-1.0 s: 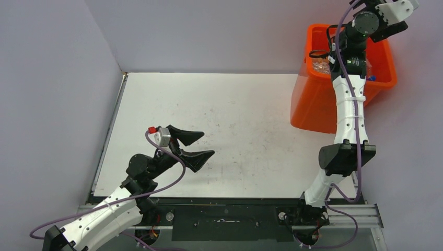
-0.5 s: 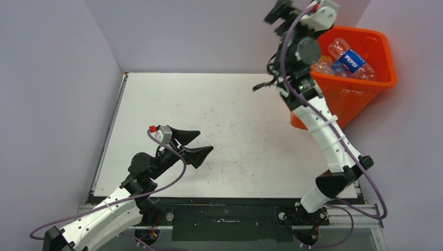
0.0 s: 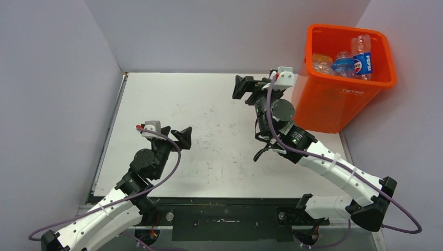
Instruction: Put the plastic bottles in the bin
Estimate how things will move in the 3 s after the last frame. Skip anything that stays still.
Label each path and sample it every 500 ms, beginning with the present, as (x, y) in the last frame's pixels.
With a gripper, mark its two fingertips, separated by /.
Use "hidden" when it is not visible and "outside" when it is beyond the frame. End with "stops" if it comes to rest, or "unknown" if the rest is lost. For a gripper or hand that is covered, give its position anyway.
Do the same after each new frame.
robot's left gripper: (170, 126)/(190, 127) (161, 131)/(183, 127) (153, 133)/(175, 131) (139, 139)/(159, 132) (143, 132)/(162, 129) (140, 131)/(160, 126) (140, 131)/(160, 126)
robot's right gripper: (238, 76)/(263, 78) (240, 115)/(262, 117) (269, 131)/(290, 134) (283, 126)/(303, 130) (286, 128)/(306, 131) (287, 127)/(306, 130) (288, 131)/(307, 134)

